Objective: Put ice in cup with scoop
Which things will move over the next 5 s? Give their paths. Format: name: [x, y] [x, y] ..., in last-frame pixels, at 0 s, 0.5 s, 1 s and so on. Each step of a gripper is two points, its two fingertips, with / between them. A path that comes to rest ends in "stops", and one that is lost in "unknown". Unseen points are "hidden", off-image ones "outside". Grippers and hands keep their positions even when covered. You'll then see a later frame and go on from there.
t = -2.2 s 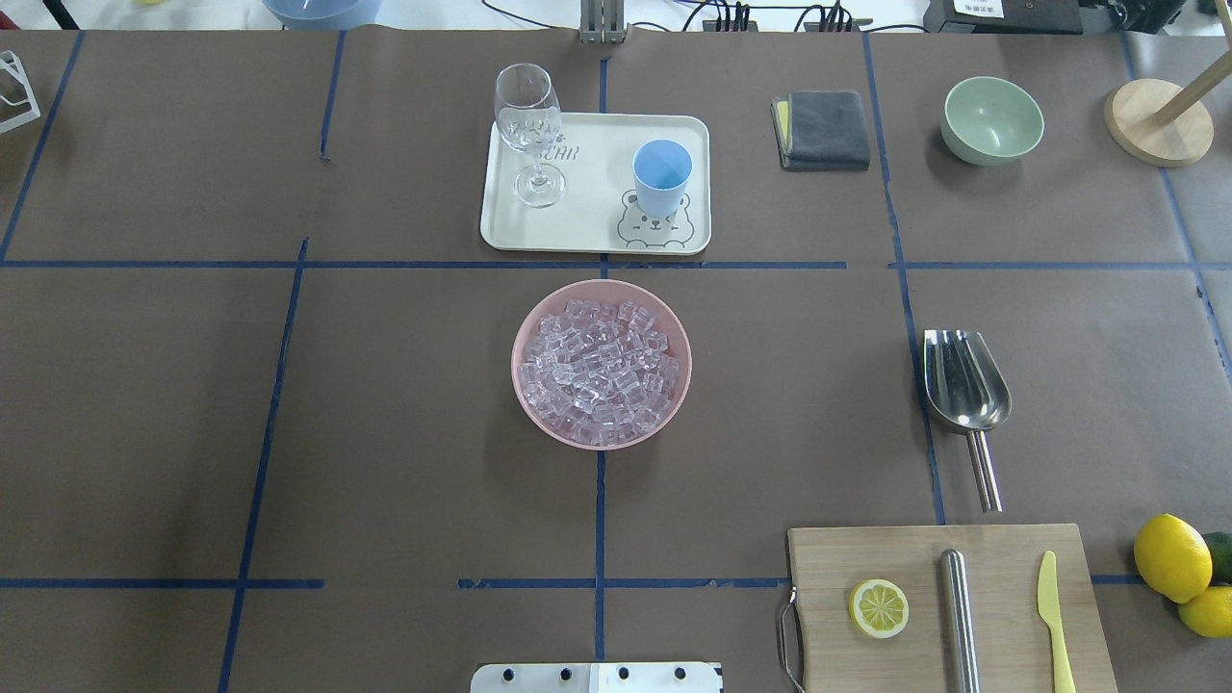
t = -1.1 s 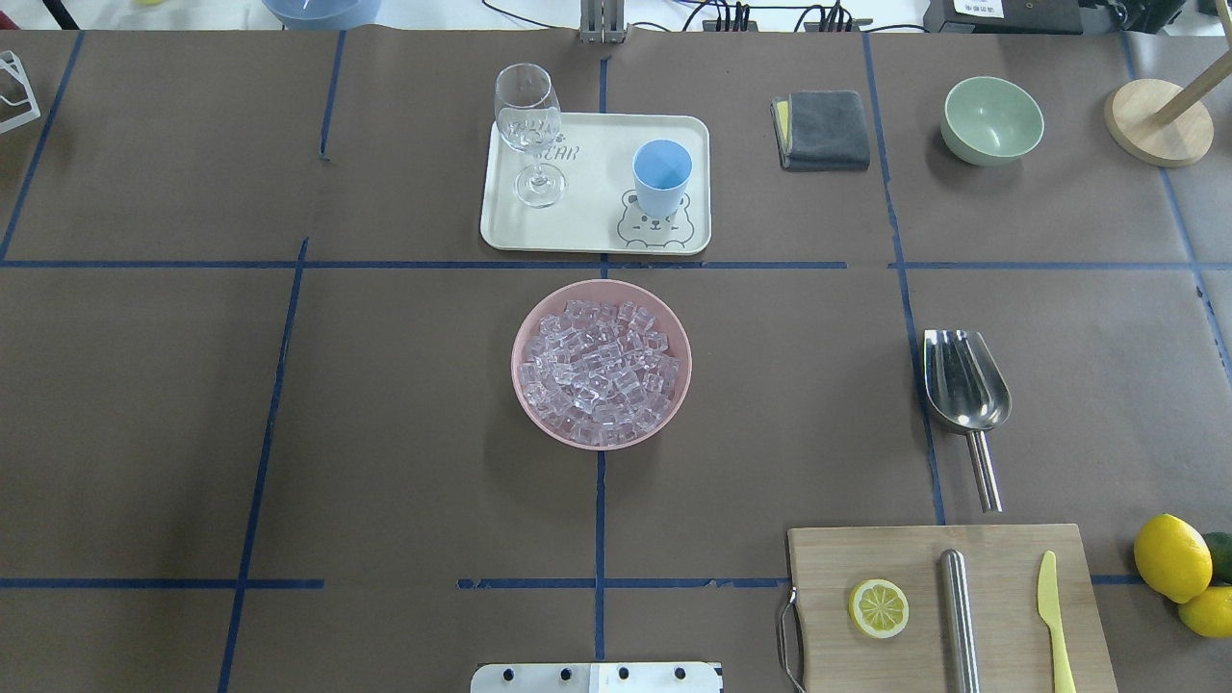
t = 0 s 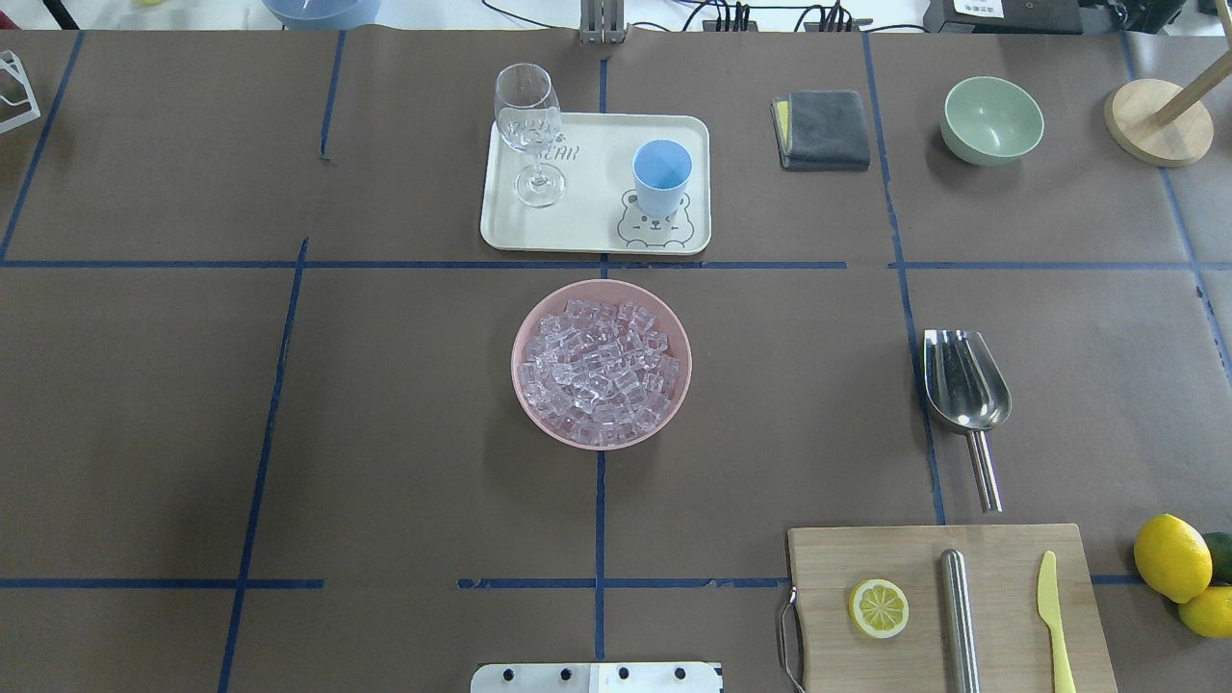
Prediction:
robot's left gripper: outside outside [7, 216]/[25, 280] [189, 257]/[191, 326] [314, 281]/[315, 350] [434, 320]/[437, 389] [497, 341]/[503, 409] [518, 358]/[525, 426] stops
robot's right gripper: outside outside outside outside [1195, 323]/outside [1183, 316]/outside [1154, 324]/[1220, 310] [1080, 353]/[1152, 345] [1007, 421]/[1086, 419] [944, 484]/[1019, 483] [932, 492]/[998, 492]

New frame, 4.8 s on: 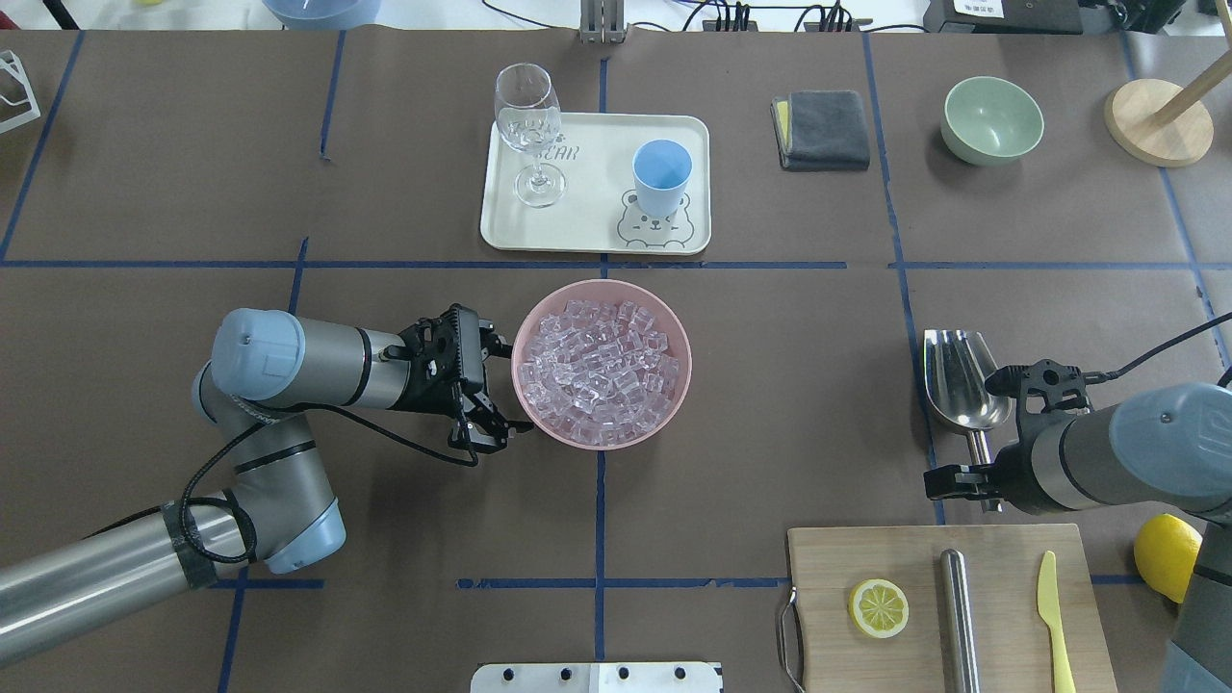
metal ice scoop: [968, 400] [968, 400] [968, 400] [966, 400] [965, 395] [946, 383] [899, 371] [861, 367] [791, 364] [751, 364] [710, 365]
robot's right gripper: [931, 491]/[1000, 491] [940, 494]/[999, 494] [943, 494]/[995, 495] [965, 500]/[992, 500] [973, 498]/[991, 498] [965, 489]/[983, 487] [956, 468]/[970, 458] [956, 443]/[965, 427] [909, 434]/[918, 416] [866, 423]/[877, 403] [822, 413]/[833, 392]

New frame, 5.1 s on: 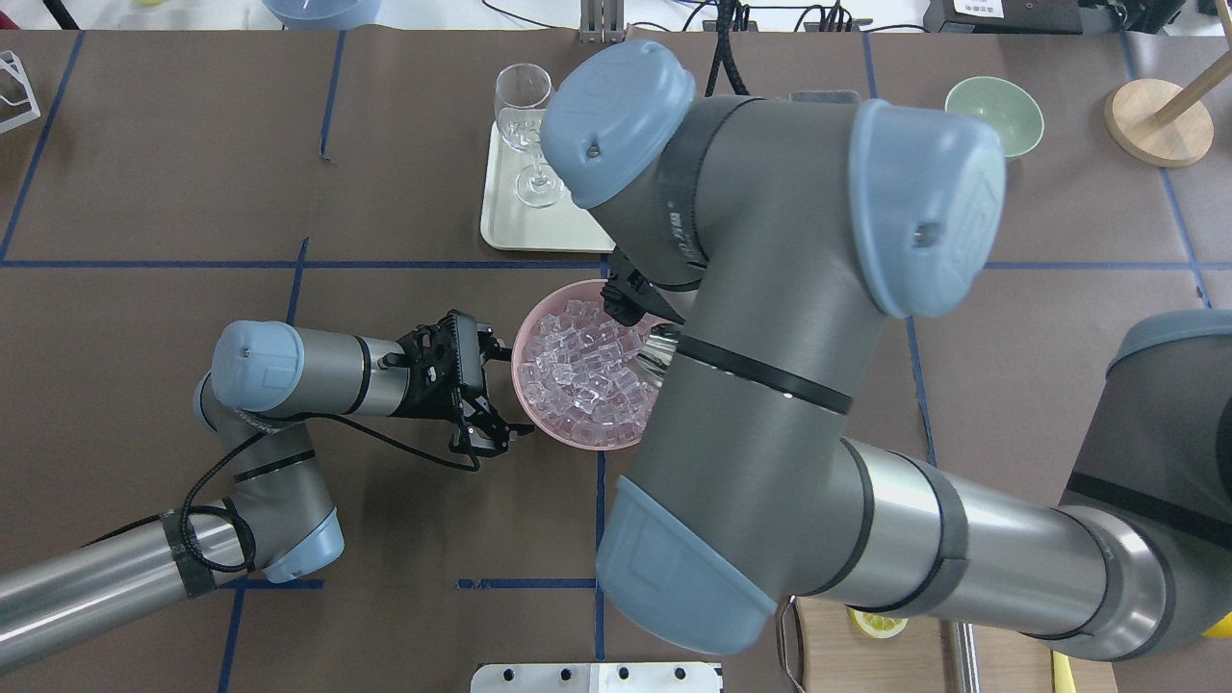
metal ice scoop: [703, 366] hidden hidden hidden hidden hidden hidden [614, 384] stops
robot's right gripper: [810, 412]/[821, 391] [807, 432]/[818, 410] [781, 450]/[791, 428] [761, 443]/[771, 422] [729, 433]/[739, 414] [717, 433]/[725, 416] [732, 439]/[740, 421] [738, 442]/[745, 425] [735, 444]/[743, 427] stops

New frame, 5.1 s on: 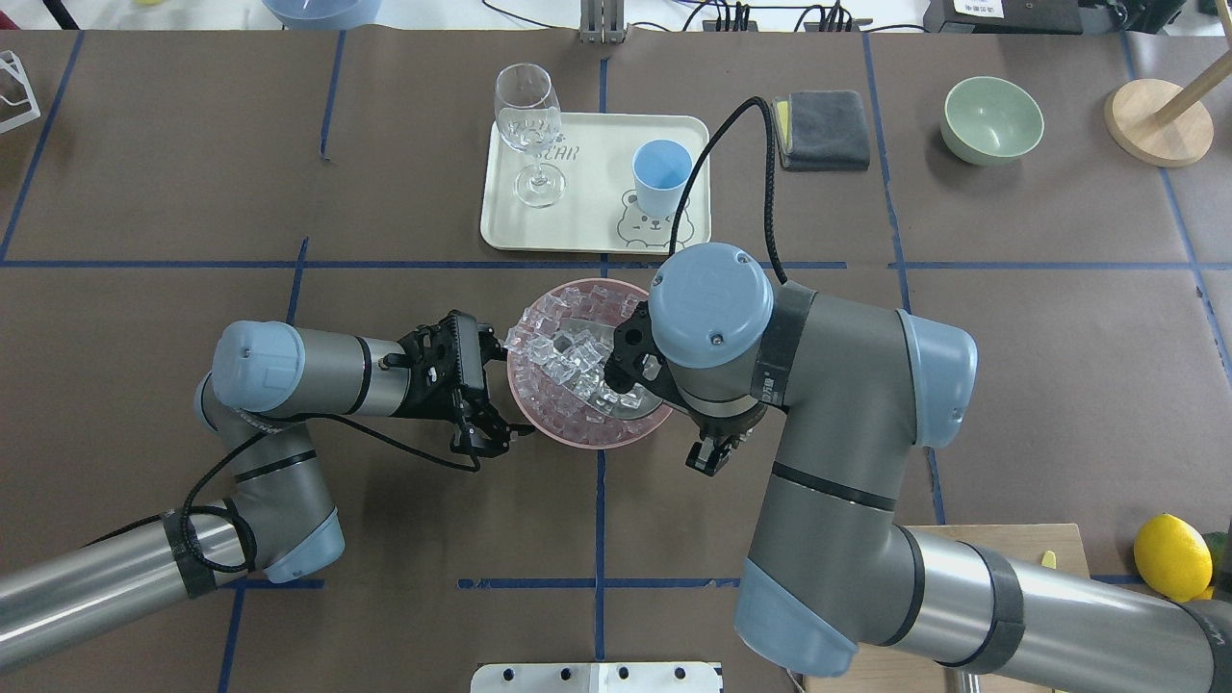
metal ice scoop: [608, 375] [625, 352] [652, 304] [672, 264] [682, 234] [695, 202] [703, 185] hidden hidden hidden hidden
robot's right gripper: [728, 441]/[736, 424] [737, 427]/[745, 411] [748, 400]/[760, 386] [750, 380]/[767, 369] [739, 343]/[758, 334] [742, 291]/[760, 282] [794, 268]/[810, 256] [833, 252]/[848, 237] [853, 236]/[867, 220] [862, 227]/[874, 209] [865, 221]/[876, 203]

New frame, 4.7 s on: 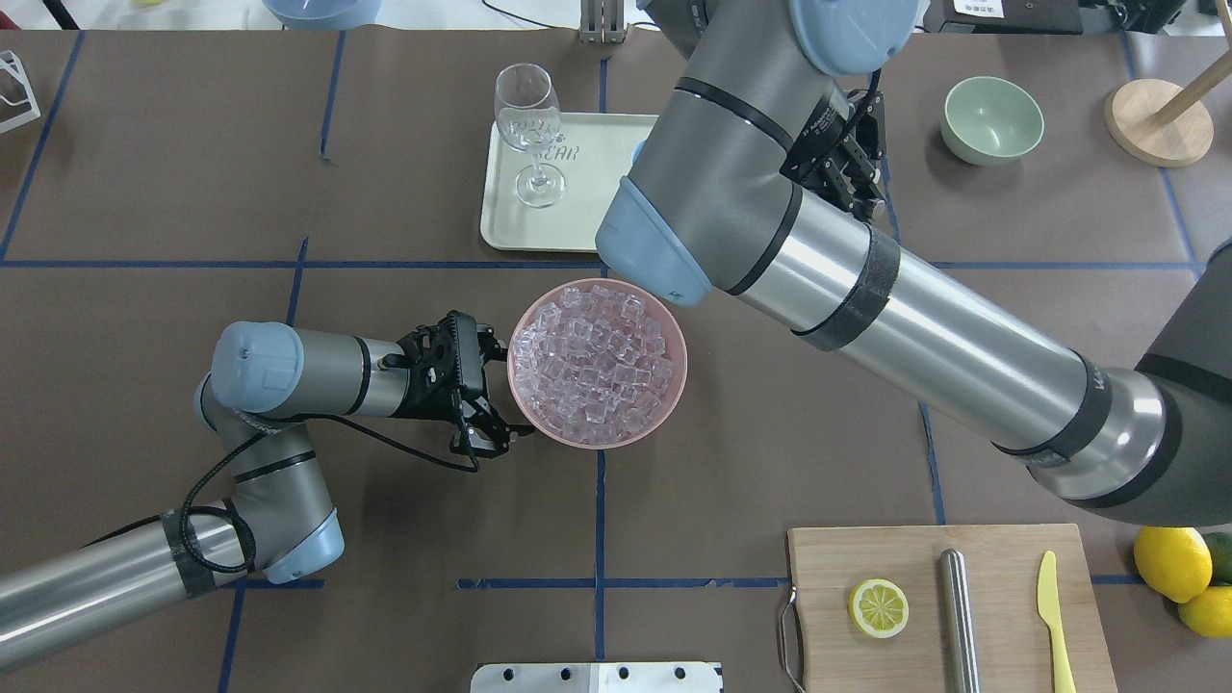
metal ice scoop: hidden hidden hidden hidden hidden hidden hidden [840, 166] [930, 224] [962, 297] [978, 351]
robot's right gripper: [862, 226]/[874, 209] [863, 212]/[873, 194] [870, 199]/[880, 181] [877, 193]/[887, 174] [870, 196]/[880, 178] [856, 195]/[869, 179] [841, 212]/[859, 198] [892, 280]/[913, 271] [962, 347]/[983, 343] [983, 417]/[1003, 414] [997, 469]/[1015, 468]

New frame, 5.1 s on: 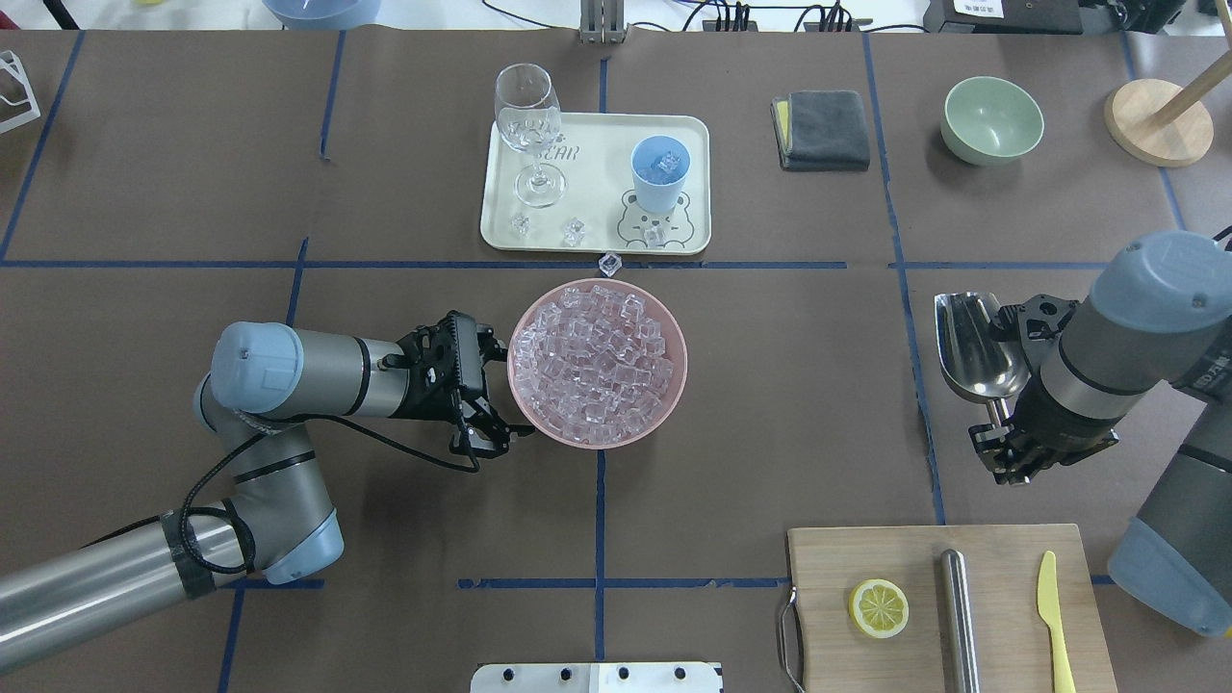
metal ice scoop: [982, 362] [975, 386] [966, 398] [964, 406] stops
robot's left gripper: [521, 363]/[529, 431] [521, 363]/[530, 431] [521, 363]/[530, 431] [522, 364]/[530, 432] [521, 364]/[530, 432] [516, 358]/[525, 426] [455, 327]/[463, 392] [330, 252]/[343, 313] [140, 163]/[165, 225] outside outside
robot's right gripper: [996, 477]/[1015, 475] [994, 497]/[1013, 496] [984, 508]/[1003, 506] [976, 514]/[997, 512] [943, 499]/[1003, 493] [936, 387]/[1016, 379] [1083, 299]/[1162, 273] outside outside outside outside

